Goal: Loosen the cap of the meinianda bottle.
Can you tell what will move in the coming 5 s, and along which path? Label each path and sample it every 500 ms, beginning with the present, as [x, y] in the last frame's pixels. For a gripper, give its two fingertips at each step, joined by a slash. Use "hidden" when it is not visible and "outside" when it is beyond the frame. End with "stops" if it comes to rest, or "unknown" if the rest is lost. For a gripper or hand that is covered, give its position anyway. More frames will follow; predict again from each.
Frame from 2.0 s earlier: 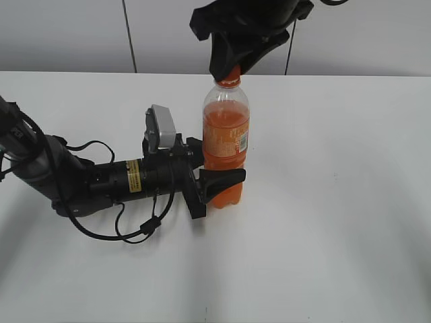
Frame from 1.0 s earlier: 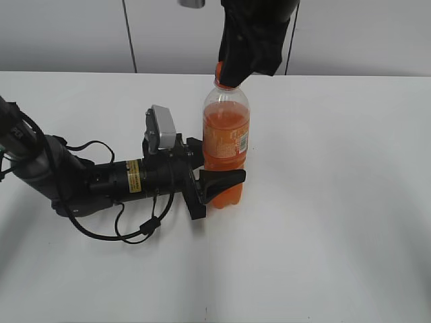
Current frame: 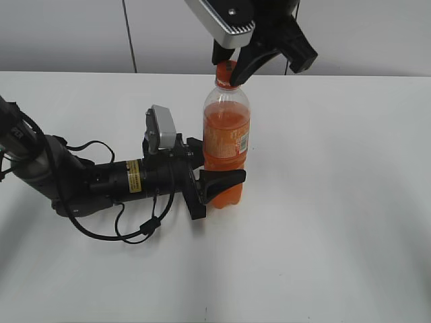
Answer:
orange bottle cap: [228, 71] [228, 71] [228, 71] [228, 71] [228, 71] [228, 71] [228, 71] [228, 71] [228, 70] [228, 70] [228, 60]
robot's right gripper: [236, 80]/[222, 64] [233, 81]/[221, 64] [233, 87]/[222, 58] [217, 58]/[228, 34] [217, 16]/[251, 11] [214, 49]/[250, 44] [210, 70]/[244, 64] [210, 76]/[243, 70] [217, 76]/[234, 71] [221, 80]/[228, 67] [225, 81]/[224, 65]

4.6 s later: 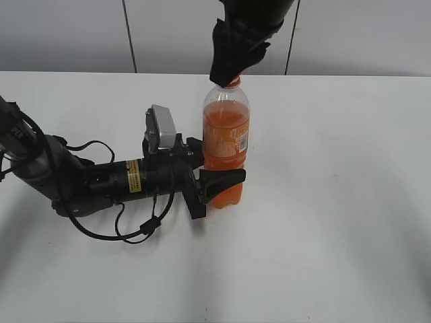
orange bottle cap: [228, 70] [228, 57] [228, 44] [284, 49] [333, 71] [357, 151] [352, 172] [346, 190] [343, 191] stops
robot's right gripper: [222, 80]/[227, 66] [225, 81]/[224, 65] [226, 57]/[224, 39] [258, 22]/[273, 12] [326, 82]/[341, 76] [345, 154]/[360, 150] [340, 191]/[354, 187] [335, 193]/[354, 189] [334, 204]/[366, 198] [342, 166]/[375, 159] [343, 161]/[377, 153]

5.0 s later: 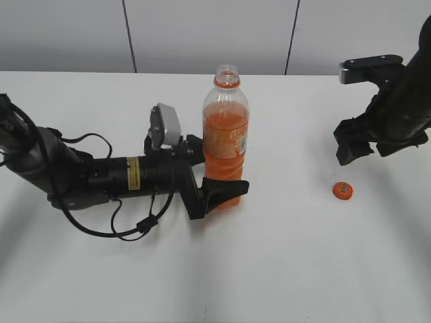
robot's left gripper: [236, 157]/[246, 183] [239, 125]/[251, 148] [240, 85]/[254, 105] [231, 16]/[249, 29] outside [42, 62]/[83, 63] outside/[12, 101] outside/[6, 110] outside outside outside
robot's right gripper: [343, 161]/[377, 153] [344, 161]/[377, 154] [343, 162]/[377, 154] [344, 160]/[378, 153] [361, 128]/[398, 120] [377, 136]/[415, 127] [408, 135]/outside [429, 133]/outside outside outside outside

